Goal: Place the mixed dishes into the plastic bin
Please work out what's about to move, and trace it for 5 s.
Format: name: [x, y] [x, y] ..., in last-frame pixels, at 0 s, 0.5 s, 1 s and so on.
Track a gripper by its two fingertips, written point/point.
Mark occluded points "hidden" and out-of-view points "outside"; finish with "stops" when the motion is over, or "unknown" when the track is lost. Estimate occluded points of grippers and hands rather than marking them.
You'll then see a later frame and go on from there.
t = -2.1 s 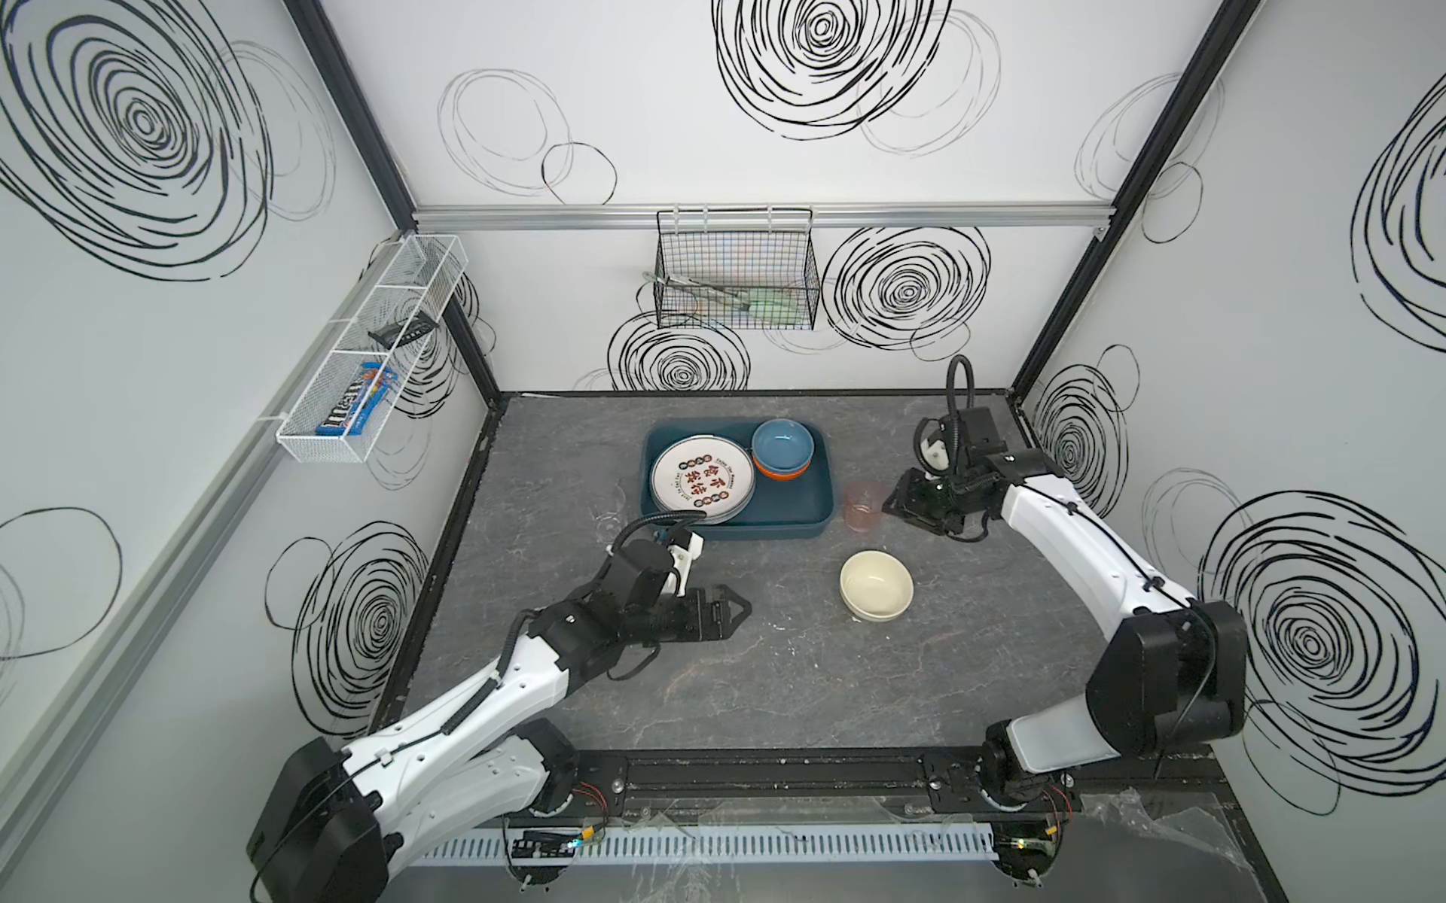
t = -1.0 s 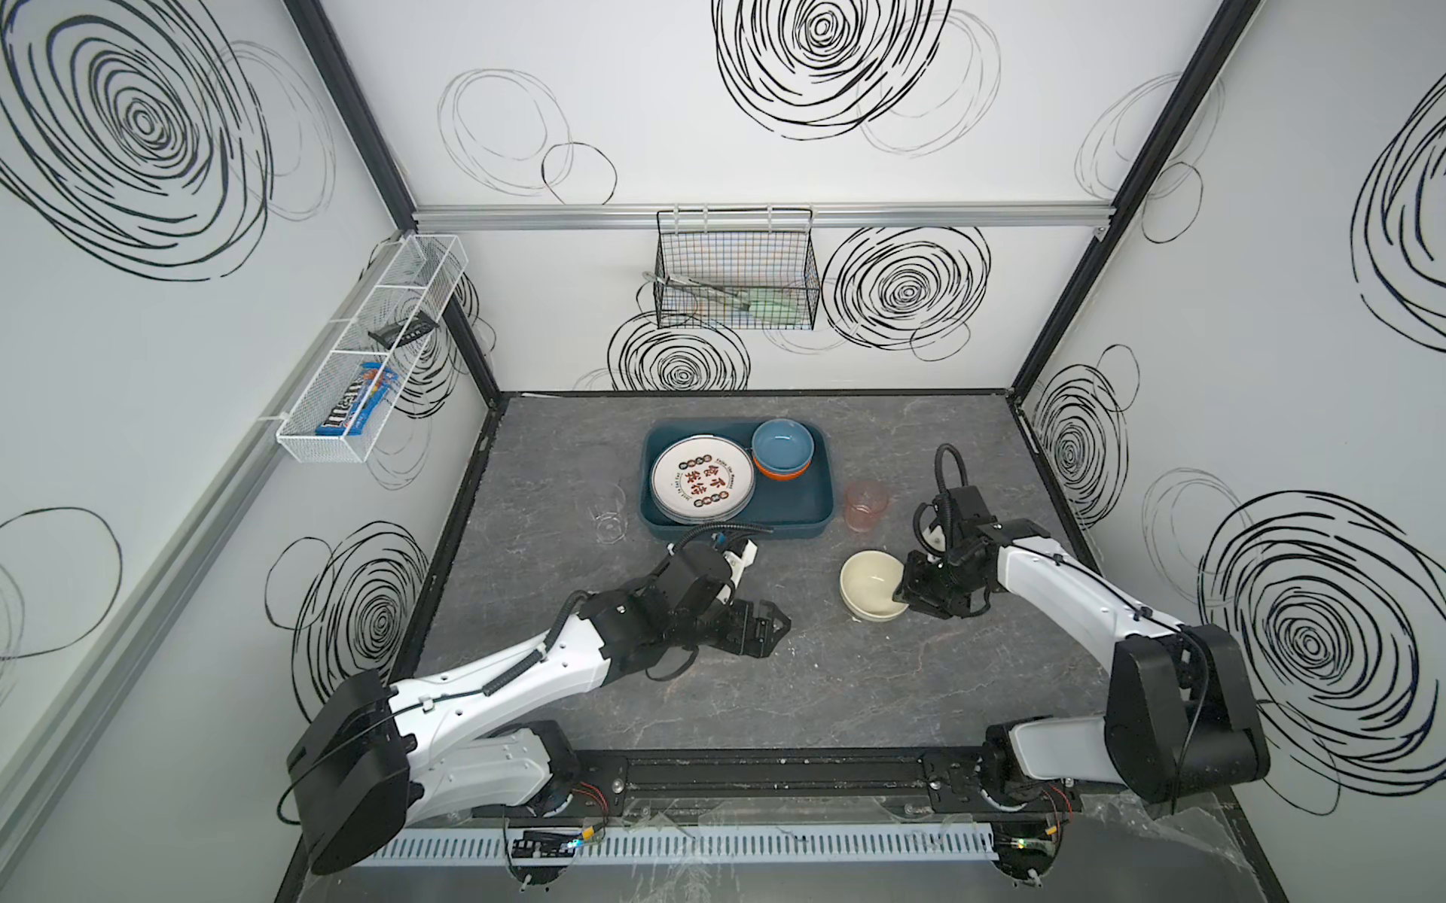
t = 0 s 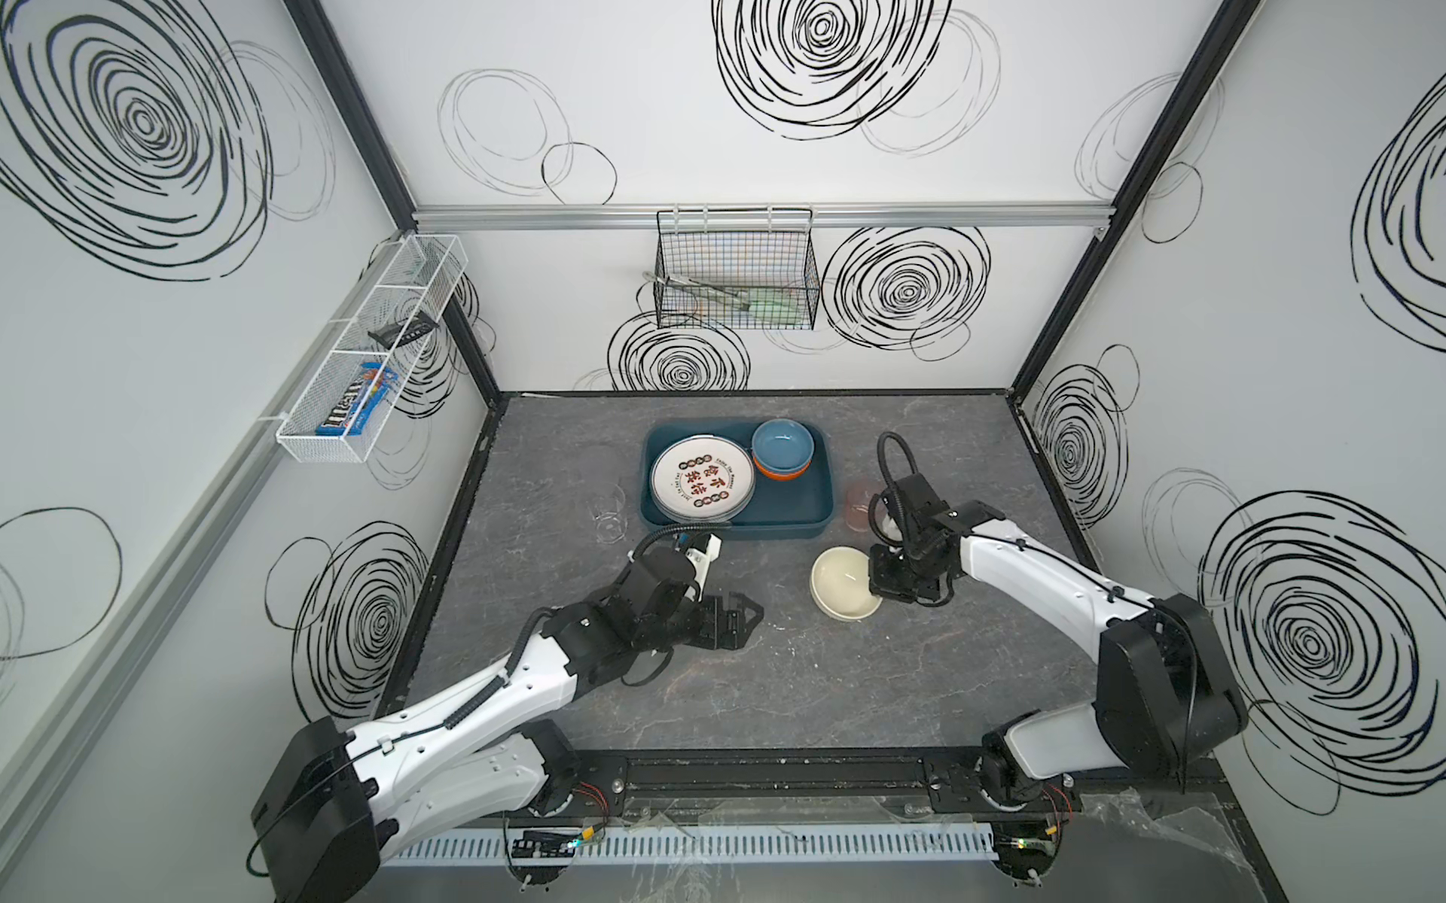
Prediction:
cream bowl: [845, 582] [824, 554] [804, 516] [786, 473] [785, 437] [789, 431] [784, 433] stops
robot's left gripper: [725, 606]/[766, 613] [699, 588]/[738, 587] [676, 578]/[713, 571] [661, 574]/[698, 562] stops
robot's right gripper: [874, 593]/[877, 594] [853, 558]/[856, 559] [833, 522]/[836, 522] [815, 477]/[818, 478] [816, 444]/[818, 444] [815, 438]/[818, 438] [810, 440]/[812, 441] [809, 442]/[812, 443] [808, 443]/[814, 445] [805, 436]/[816, 439] [813, 415]/[827, 418]

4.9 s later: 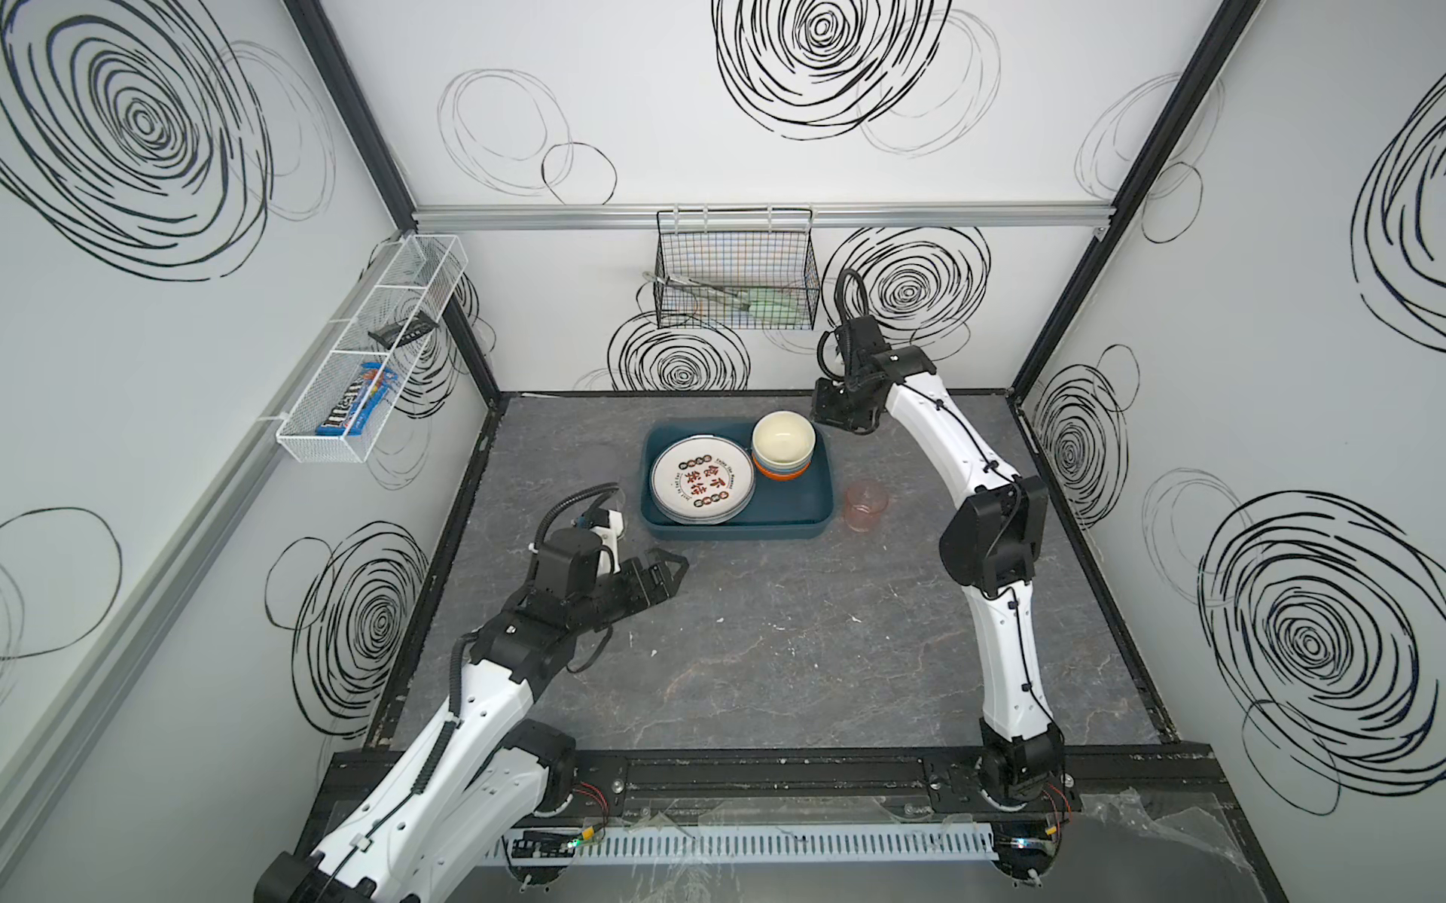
clear faceted glass: [608, 521] [608, 521] hidden [608, 521] [608, 521] [610, 522] [647, 528] [685, 533] [719, 537] [746, 537] [752, 537]
robot's left gripper: [656, 578]/[690, 562] [631, 551]/[665, 531] [591, 529]/[619, 505] [575, 514]/[596, 493] [584, 511]/[596, 500] [589, 509]/[593, 506] [586, 512]/[588, 510] [633, 516]/[634, 515] [700, 533]/[702, 532] [729, 532]/[731, 531] [730, 530]/[733, 529]
robot's right gripper: [812, 417]/[825, 420] [803, 451]/[820, 455] [787, 506]/[803, 508] [780, 537]/[796, 537] [782, 538]/[797, 538] [783, 536]/[799, 536] [783, 532]/[799, 532] [779, 509]/[797, 510] [772, 499]/[792, 497] [759, 524]/[778, 521] [766, 526]/[774, 524]

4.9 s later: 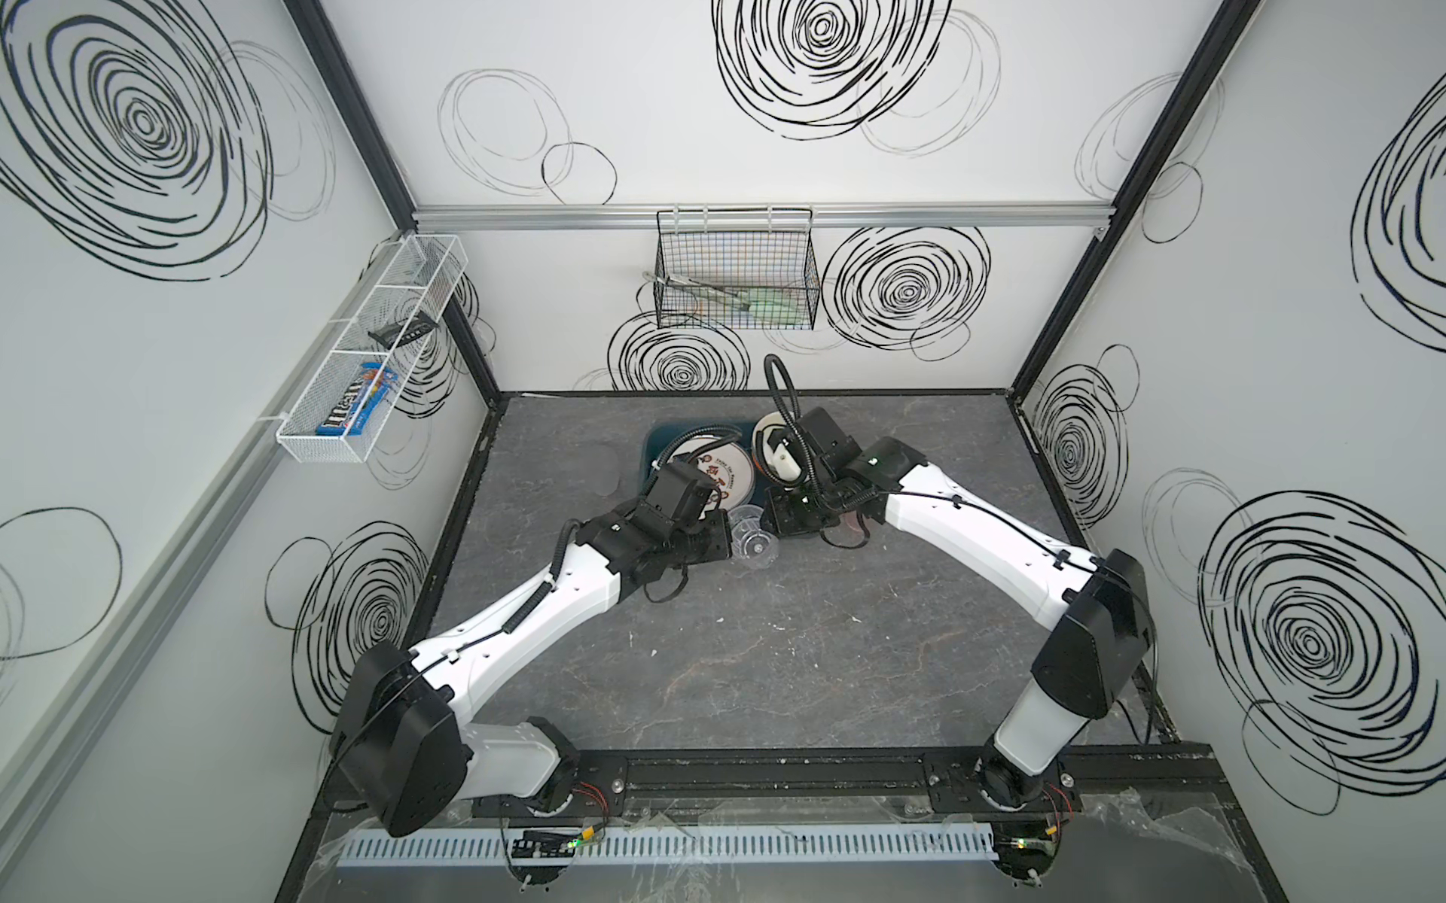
clear faceted glass: [752, 537] [752, 535] [786, 499] [796, 494] [800, 495] [800, 500] [800, 501] [800, 501] [800, 501] hidden hidden
robot's left gripper: [730, 530]/[732, 530] [730, 521]/[743, 518] [696, 529]/[729, 519] [669, 550]/[701, 537] [661, 557]/[692, 541] [659, 560]/[690, 544] [657, 560]/[688, 544] [645, 542]/[676, 524] [610, 505]/[636, 484] [589, 488]/[613, 465] [579, 476]/[603, 452]
robot's right gripper: [764, 525]/[774, 524] [778, 525]/[781, 525] [813, 490]/[816, 490] [829, 482]/[831, 482] [826, 495]/[828, 495] [823, 497]/[825, 498] [818, 497]/[827, 498] [817, 480]/[832, 481] [792, 498]/[811, 497] [738, 525]/[756, 517] [729, 538]/[747, 528]

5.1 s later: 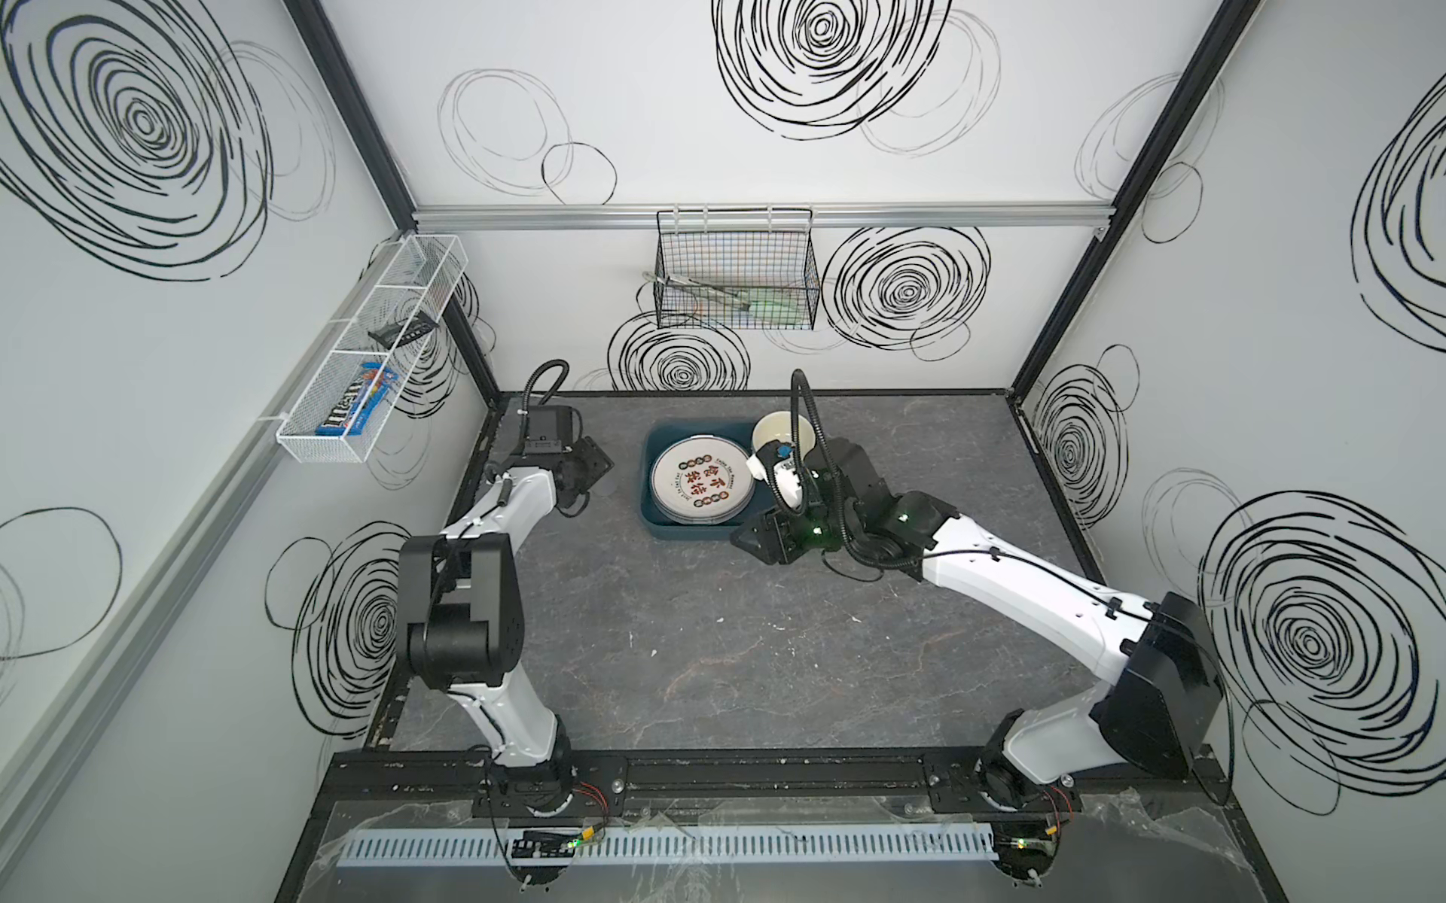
frosted gray cup: [606, 467] [604, 467] [603, 466] [601, 465] [633, 479] [676, 502] [710, 524] [721, 522] [740, 506] [758, 490] [786, 469]
robot's left gripper: [579, 474]/[603, 450] [584, 476]/[597, 462] [590, 471]/[592, 469] [586, 469]/[587, 468] [616, 482]/[617, 481] [666, 509]/[668, 508] [696, 523]/[698, 523] [697, 528]/[703, 526] [697, 518]/[715, 512] [690, 515]/[722, 504] [694, 539]/[726, 527]
robot's right gripper: [731, 541]/[749, 530] [734, 543]/[752, 532] [735, 541]/[753, 530] [745, 540]/[764, 531] [765, 518]/[785, 512] [741, 503]/[761, 498] [713, 516]/[733, 510] [729, 519]/[736, 517] [751, 510]/[753, 510] [774, 490]/[775, 490] [815, 459]/[816, 459]

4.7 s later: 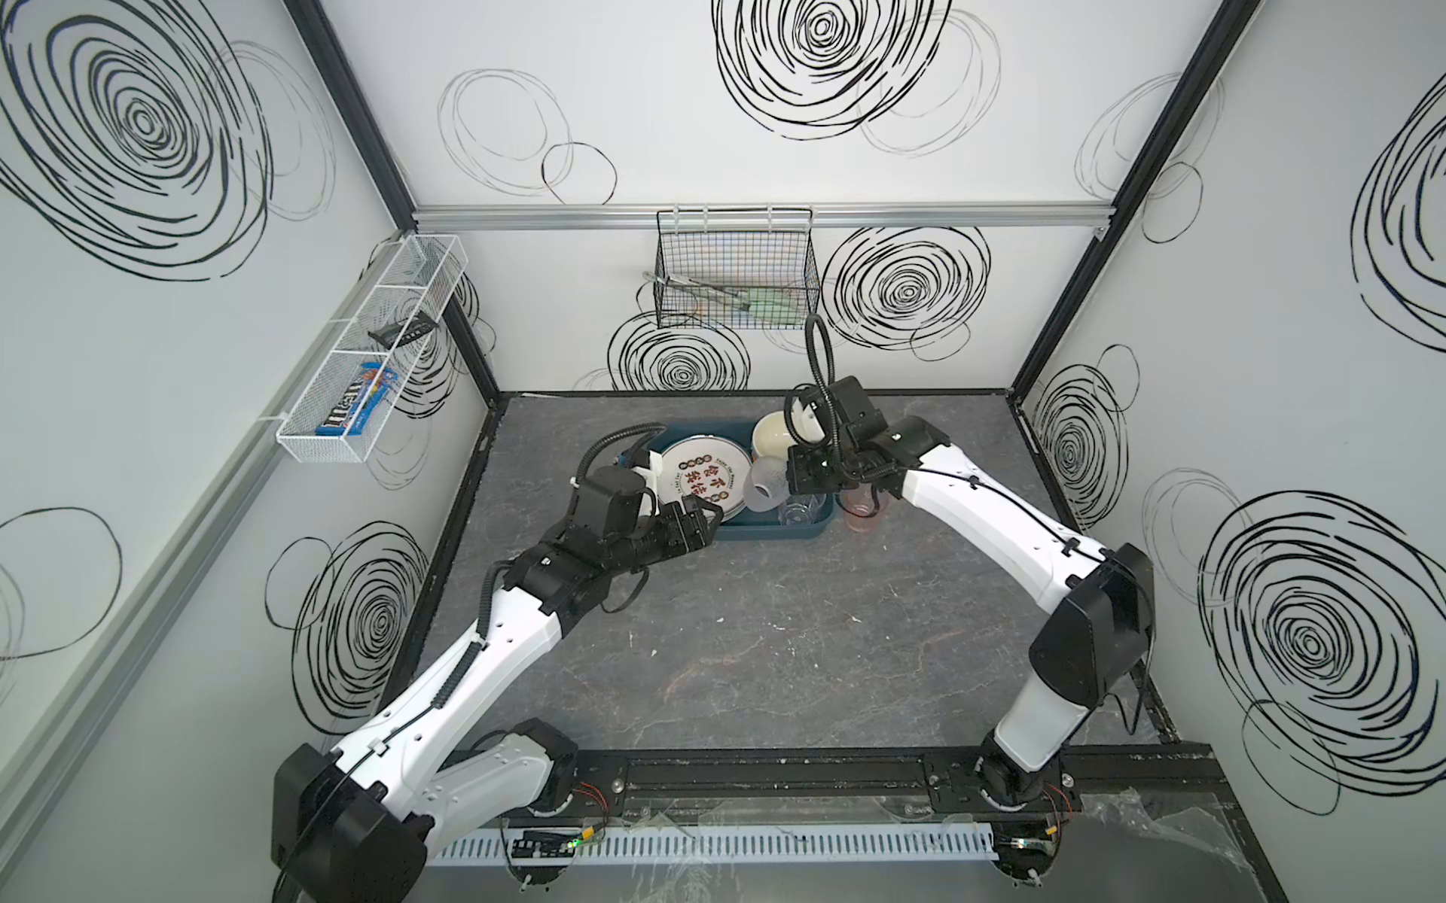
frosted gray cup: [766, 483] [800, 460] [806, 469] [805, 486] stops
robot's left gripper: [691, 522]/[725, 511] [694, 543]/[727, 531] [695, 552]/[727, 539] [695, 555]/[727, 542] [694, 559]/[725, 545] [693, 559]/[724, 545] [693, 559]/[725, 545] [705, 566]/[737, 555] [742, 567]/[777, 566] stops
robot's right gripper: [790, 476]/[792, 476] [825, 454]/[827, 455] [832, 462]/[834, 463] [831, 481]/[832, 481] [827, 487]/[828, 488] [826, 487]/[828, 488] [823, 485]/[833, 486] [840, 470]/[860, 474] [889, 485]/[909, 496] [878, 501]/[892, 510] [884, 508]/[886, 510]

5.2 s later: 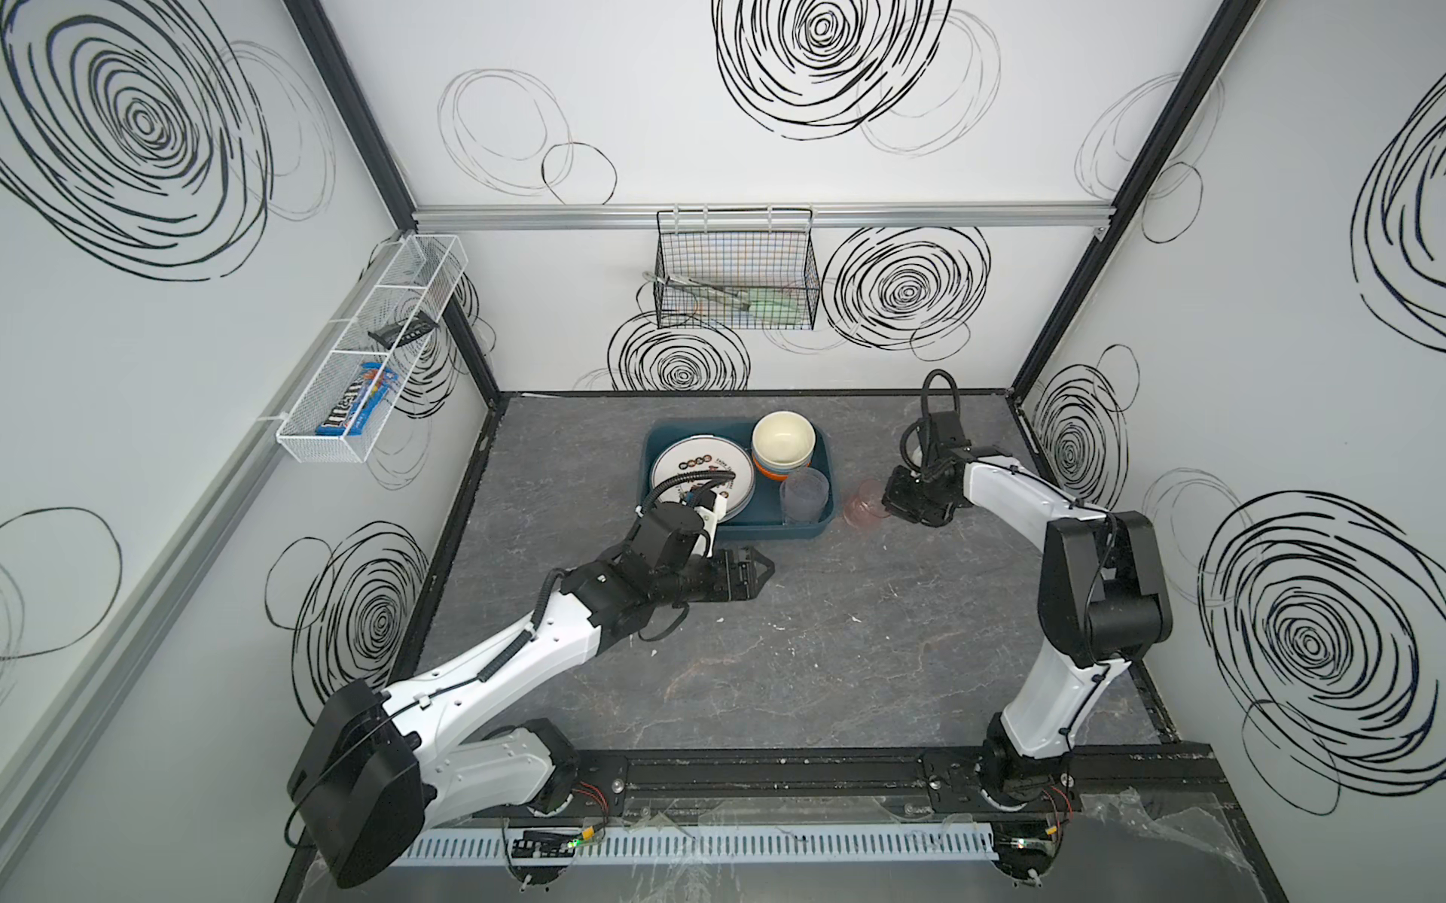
translucent pink cup: [863, 506] [874, 465] [841, 447] [813, 464] [811, 471] [809, 477] stops
robot's left gripper: [739, 568]/[775, 567] [723, 561]/[759, 558] [717, 563]/[752, 559] [714, 568]/[749, 563] [713, 569]/[748, 563] [711, 571]/[746, 565] [708, 572]/[743, 566] [683, 557]/[722, 546] [614, 498]/[658, 483] [553, 511]/[609, 504] [529, 520]/[584, 507]
robot's right gripper: [889, 509]/[891, 510] [899, 469]/[901, 470] [865, 449]/[866, 450] [836, 467]/[838, 467] [839, 469]/[840, 469] [834, 475]/[836, 475] [825, 470]/[837, 471] [827, 465]/[846, 467] [840, 465]/[890, 471] [914, 483]/[971, 497] [961, 509]/[1015, 533]

